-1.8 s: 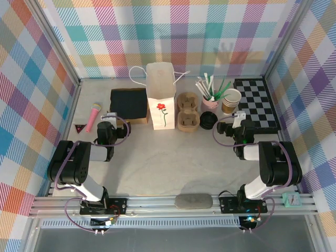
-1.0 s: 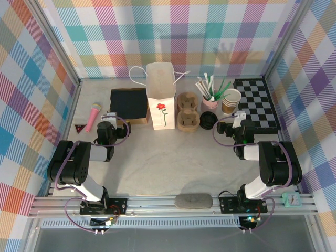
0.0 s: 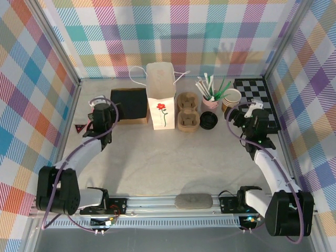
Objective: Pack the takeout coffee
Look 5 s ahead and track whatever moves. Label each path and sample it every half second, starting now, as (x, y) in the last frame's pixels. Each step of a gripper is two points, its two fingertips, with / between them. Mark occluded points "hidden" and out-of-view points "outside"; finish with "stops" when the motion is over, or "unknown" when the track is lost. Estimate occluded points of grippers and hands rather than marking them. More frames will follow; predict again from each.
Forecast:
brown paper cup: (231, 99) (231, 99) (231, 99) (231, 99) (231, 99) (230, 98) (230, 98) (230, 98) (229, 98) (231, 94) (235, 85)
robot's left gripper: (98, 112)/(117, 106) (109, 121)/(126, 115) (144, 140)/(161, 140) (154, 140)/(170, 139) (154, 140)/(170, 139) (153, 140)/(168, 138) (151, 139)/(166, 137) (149, 139)/(164, 138) (147, 139)/(162, 137) (145, 139)/(160, 137) (145, 136)/(160, 134)
robot's right gripper: (230, 108)/(247, 113) (230, 114)/(246, 122) (238, 102)/(252, 110) (243, 94)/(250, 100) (240, 93)/(245, 98) (235, 97)/(240, 100) (237, 97)/(240, 99) (239, 98)/(240, 99) (239, 98)/(239, 99) (241, 94)/(241, 95) (244, 87)/(245, 88)

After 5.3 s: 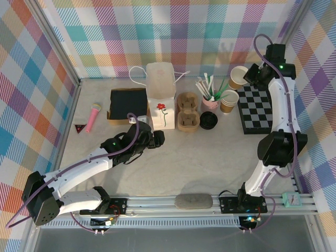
brown paper cup: (238, 78) (233, 98) (207, 139) (190, 155) stops
robot's left gripper: (145, 136)/(160, 134) (146, 137)/(160, 134) (142, 149)/(154, 144) (137, 152)/(149, 147) stops
robot's right gripper: (249, 80)/(250, 80) (251, 98)/(251, 99) (215, 141)/(216, 141) (199, 152)/(199, 152) (196, 152)/(197, 152) (194, 148)/(200, 148) (216, 130)/(222, 132) (218, 124)/(224, 128) (215, 120)/(221, 125) (215, 121)/(219, 124) (215, 120)/(218, 123)

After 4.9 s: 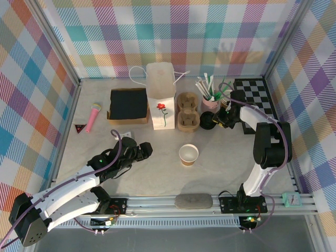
black plastic lid: (208, 119) (208, 119) (208, 118) (208, 117) (206, 120) (201, 127) (198, 128) (195, 129) (190, 128) (182, 126) (174, 123)
robot's left gripper: (136, 151)/(149, 147) (136, 150)/(149, 146) (135, 150)/(148, 146) (134, 150)/(147, 146) (152, 136)/(165, 137) (175, 128)/(186, 130) (182, 129)/(191, 130) (185, 130)/(189, 130) (187, 130)/(188, 130) (181, 128)/(182, 128) (166, 125)/(166, 125)
robot's right gripper: (215, 120)/(218, 123) (215, 120)/(218, 122) (214, 121)/(216, 123) (215, 120)/(216, 120) (214, 121)/(215, 122) (209, 129)/(211, 129) (203, 129)/(204, 129) (201, 129)/(203, 129) (201, 129)/(203, 129) (197, 129)/(207, 128) (220, 119)/(230, 125)

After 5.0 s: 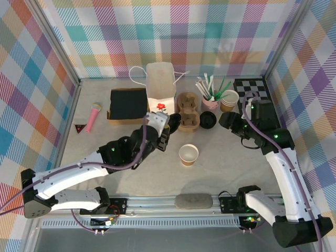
black plastic lid: (174, 123) (184, 127) (190, 128) (196, 130) (198, 130) (199, 131) (199, 131) (199, 131) (198, 131) (199, 129) (197, 135)
robot's left gripper: (166, 125)/(167, 126) (182, 134)/(182, 134) (194, 138)/(194, 138) (197, 139)/(197, 139) (198, 138)/(198, 139) (199, 139)/(199, 139) (199, 139)/(199, 139) (199, 140)/(199, 140) (198, 138)/(200, 142) (168, 130)/(176, 135) (152, 133)/(161, 137)
robot's right gripper: (220, 119)/(230, 125) (211, 116)/(216, 122) (210, 117)/(213, 122) (208, 119)/(211, 123) (208, 121)/(210, 125) (208, 124)/(210, 127) (209, 126)/(210, 128) (209, 127)/(209, 127) (208, 126)/(208, 126) (210, 124)/(210, 124) (207, 131)/(207, 132)

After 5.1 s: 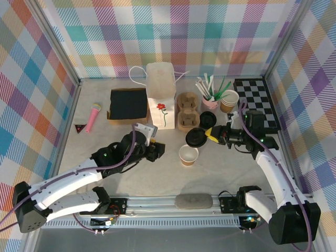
black plastic lid: (196, 138) (192, 151) (192, 151) (191, 152) (190, 152) (190, 152) stops
robot's left gripper: (155, 141)/(163, 144) (163, 146)/(169, 144) (165, 147)/(170, 145) (165, 147)/(170, 146) (165, 147)/(170, 146) (164, 147)/(169, 146) (164, 147)/(169, 146) (163, 147)/(168, 146) (165, 150)/(171, 149) (172, 150)/(179, 149) (176, 149)/(183, 149)
robot's right gripper: (207, 133)/(207, 133) (201, 146)/(201, 147) (201, 147)/(201, 147) (201, 148)/(201, 148) (199, 148)/(200, 149) (199, 148)/(201, 150) (198, 149)/(200, 151) (197, 149)/(199, 151) (196, 149)/(199, 151) (196, 145)/(204, 150) (195, 150)/(203, 154)

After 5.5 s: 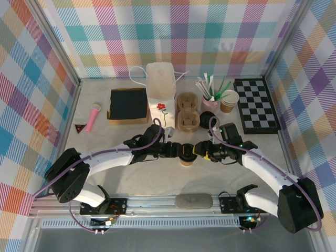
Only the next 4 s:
brown paper cup: (187, 155) (187, 155) (188, 155) (188, 154) (189, 152) (189, 151) stops
black plastic lid: (187, 152) (188, 152) (189, 151) (189, 150) (190, 149) (190, 148) stops
robot's right gripper: (193, 152)/(200, 155) (194, 151)/(200, 154) (193, 151)/(199, 153) (194, 149)/(199, 151) (194, 148)/(198, 150) (194, 147)/(198, 149) (195, 146)/(200, 148) (195, 145)/(203, 148) (196, 144)/(204, 148)

